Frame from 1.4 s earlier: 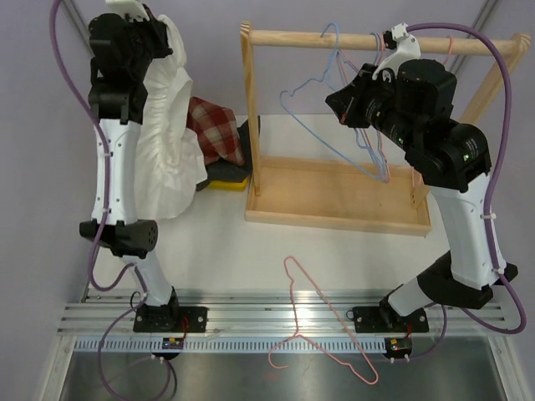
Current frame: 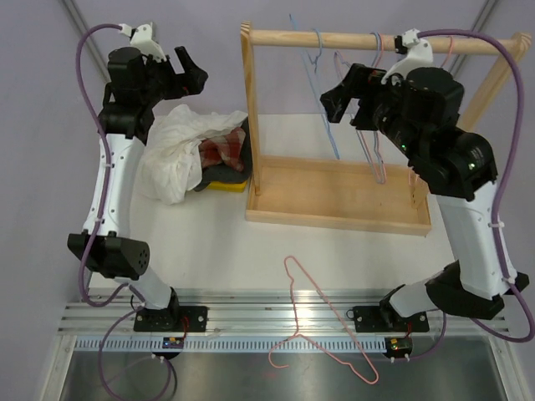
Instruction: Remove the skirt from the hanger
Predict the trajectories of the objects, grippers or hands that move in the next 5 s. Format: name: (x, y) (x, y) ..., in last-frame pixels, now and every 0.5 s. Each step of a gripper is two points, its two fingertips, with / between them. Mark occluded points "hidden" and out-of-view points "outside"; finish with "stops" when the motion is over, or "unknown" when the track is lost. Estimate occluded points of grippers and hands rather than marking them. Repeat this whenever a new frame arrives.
pink wire hanger with dark mark: (320, 324) (320, 324) (320, 324) (320, 324) (320, 324) (313, 332) (299, 313) (284, 281) (271, 261) (282, 250) (327, 218)
blue wire hanger: (317, 89) (315, 106) (308, 90) (317, 99) (316, 100) (316, 100) (317, 101) (313, 100) stops
robot's left gripper: (176, 78)/(205, 74) (213, 171)/(241, 180) (251, 262)/(275, 270) (291, 274)/(316, 279) (280, 285)/(302, 286) (289, 293)/(297, 294) (296, 276)/(296, 276) (282, 235)/(282, 235) (280, 229)/(280, 229) (290, 225)/(291, 225) (289, 212)/(297, 226)
robot's right gripper: (324, 97)/(360, 101) (334, 181)/(359, 165) (330, 194)/(355, 180) (339, 195)/(366, 182) (342, 198)/(368, 185) (346, 202)/(373, 189) (344, 198)/(371, 184) (322, 196)/(345, 182) (314, 218)/(322, 199) (314, 216)/(318, 203) (323, 204)/(323, 204)

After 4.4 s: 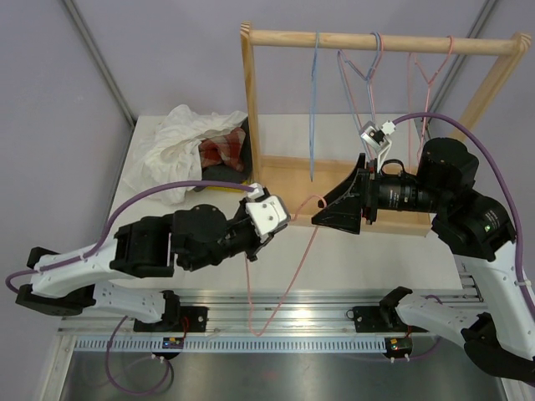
pink wire hanger with dark mark: (277, 254) (321, 222) (366, 189) (383, 163) (382, 136) (394, 97) (394, 83) (401, 95) (370, 101) (333, 67) (358, 107)
blue wire hanger: (313, 104) (310, 102) (307, 101) (309, 102) (311, 103) (307, 103) (318, 101) (328, 99) (308, 100) (315, 103) (303, 102)
robot's left gripper: (286, 223)/(286, 224) (293, 222)/(293, 222) (214, 179)/(250, 203) (190, 181)/(227, 198) (198, 188)/(234, 206) (196, 187)/(232, 205) (200, 191)/(236, 208) (203, 191)/(238, 208) (204, 192)/(239, 209) (200, 191)/(235, 208) (187, 188)/(223, 204)
robot's right gripper: (313, 218)/(319, 202) (319, 205)/(319, 205) (384, 185)/(384, 185) (443, 146)/(443, 146) (431, 135)/(431, 135) (489, 114)/(489, 114) (427, 84)/(428, 84) (464, 111)/(464, 111) (428, 110)/(451, 111) (472, 152)/(513, 152) (520, 176)/outside

